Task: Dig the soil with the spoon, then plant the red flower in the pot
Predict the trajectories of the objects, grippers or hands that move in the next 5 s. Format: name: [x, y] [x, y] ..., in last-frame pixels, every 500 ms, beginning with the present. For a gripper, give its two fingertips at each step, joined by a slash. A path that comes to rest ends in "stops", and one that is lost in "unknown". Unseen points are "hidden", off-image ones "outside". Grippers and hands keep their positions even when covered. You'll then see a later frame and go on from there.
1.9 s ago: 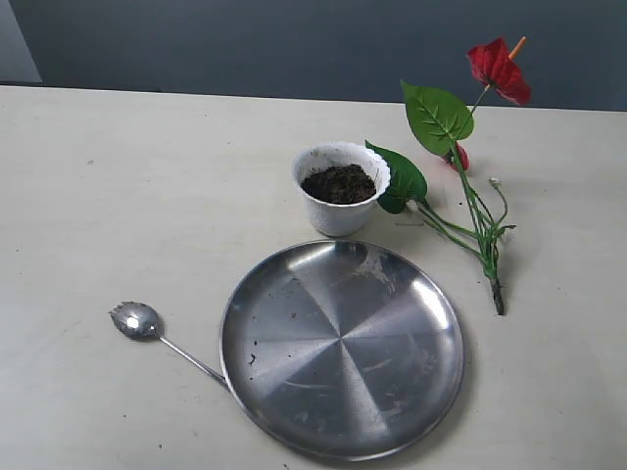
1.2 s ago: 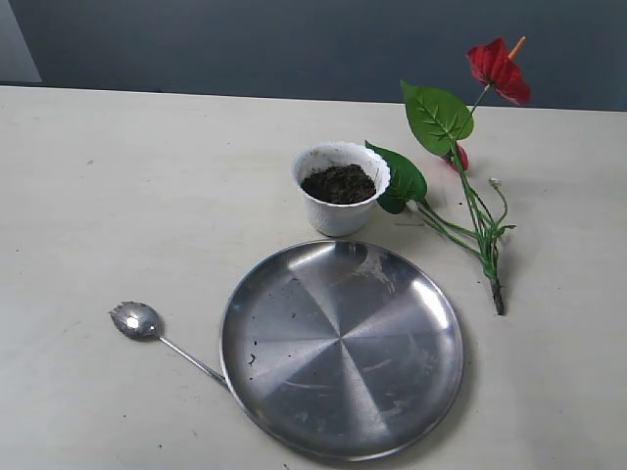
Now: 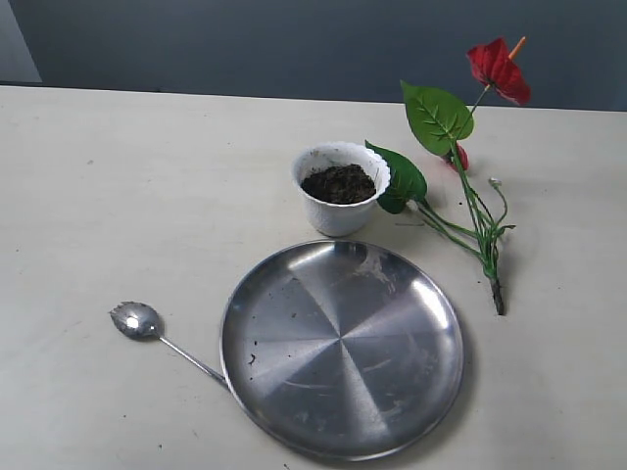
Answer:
metal spoon: [168, 344] [168, 344] [168, 344] [168, 344] [168, 344] [157, 351] [143, 354] [138, 354] [135, 358] [86, 314] [207, 214]
robot's right gripper: outside outside [186, 254]/[188, 253] [111, 356]/[134, 313] [143, 369]/[164, 330] [143, 345]/[145, 341] [129, 341]/[130, 340] [108, 348]/[126, 323] [114, 359]/[134, 329] [65, 325]/[68, 322] [140, 178]/[142, 175]

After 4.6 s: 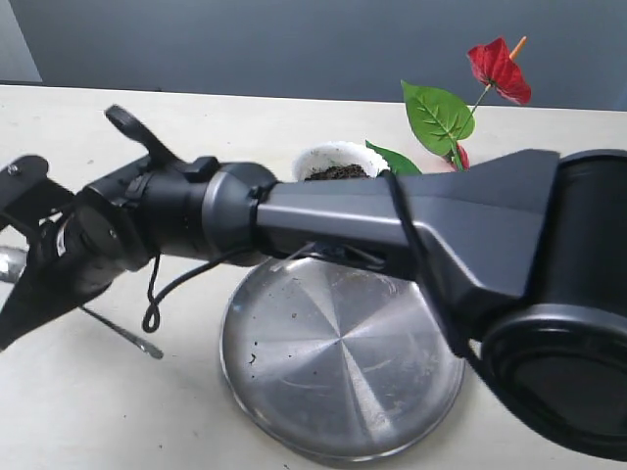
metal spoon: [74, 304] [240, 192] [355, 141] [379, 173] [382, 181] [388, 176] [391, 170] [390, 163] [350, 242] [355, 321] [348, 334]
robot's right gripper: [48, 292]/[51, 289] [192, 152]/[193, 148] [347, 122]/[348, 119] [348, 170]/[349, 167] [358, 178]/[359, 175] [360, 190]/[361, 187] [359, 179]/[360, 176] [362, 151]/[364, 149] [330, 239]/[332, 237] [324, 297]/[329, 292] [357, 272]/[385, 254]

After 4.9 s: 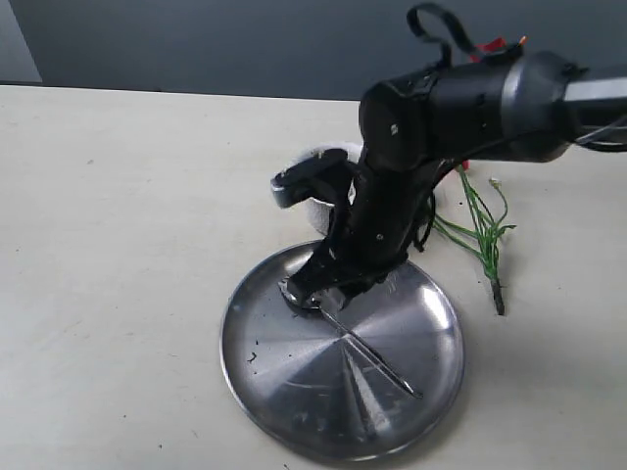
red flower with green leaves: [457, 166] [457, 166] [457, 166] [435, 140] [382, 75] [328, 10] [330, 65] [342, 77] [324, 84] [299, 92] [280, 100]
robot's right gripper: [334, 300]/[360, 281] [478, 190]/[511, 183] [458, 184]/[488, 179] [463, 199]/[465, 198] [457, 72]/[459, 72] outside [329, 90]/[331, 89] [335, 115]/[336, 114] [327, 127]/[328, 126] [320, 144]/[321, 142] [309, 155]/[310, 153]

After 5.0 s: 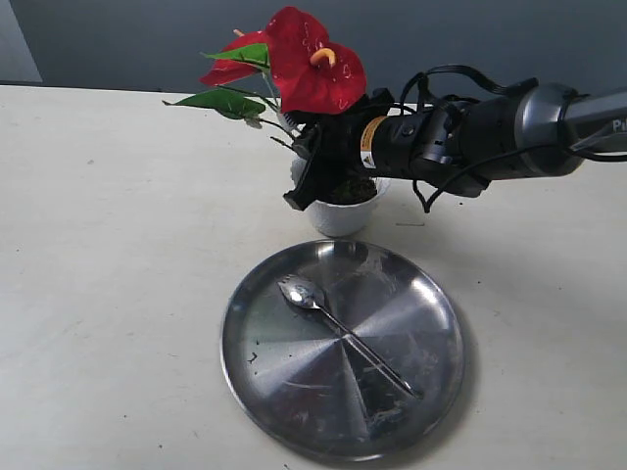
red flower with green leaves: [280, 100] [299, 96] [307, 95] [297, 99] [285, 114] [284, 132] [293, 136] [299, 133] [300, 133] [309, 136] [311, 131]
white pot of soil: [341, 188] [341, 188] [341, 188] [341, 188] [341, 188] [341, 188] [341, 188] [342, 188] [344, 188] [355, 191] [358, 192]
robot's right gripper: [309, 155]/[310, 153] [316, 169]/[328, 157] [327, 169]/[339, 157] [327, 174]/[339, 162] [315, 183]/[327, 170] [315, 183]/[327, 170] [313, 193]/[338, 167] [319, 192]/[345, 167] [319, 192]/[346, 167] [333, 194]/[358, 166] [324, 189]/[351, 162]

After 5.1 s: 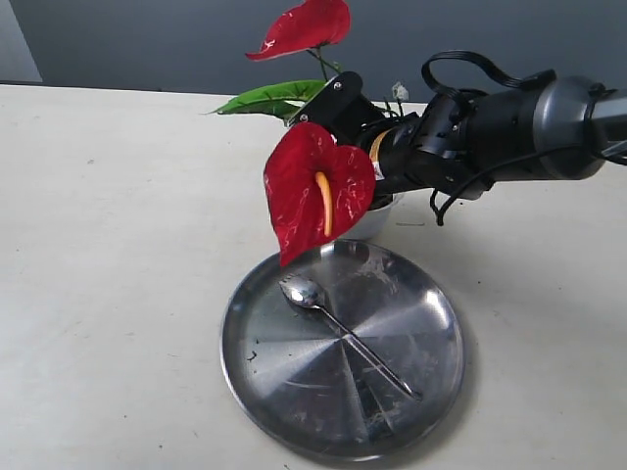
red flower with green leaves: [311, 130] [324, 117] [296, 116] [299, 109] [284, 122] [271, 132] [266, 135] [260, 141] [254, 147] [247, 153] [246, 155]
robot's right gripper: [324, 189]/[350, 162] [327, 180]/[354, 153] [328, 172]/[356, 145] [331, 160]/[360, 132] [343, 148]/[375, 122] [355, 153]/[388, 127] [415, 126]/[433, 113] outside outside outside outside

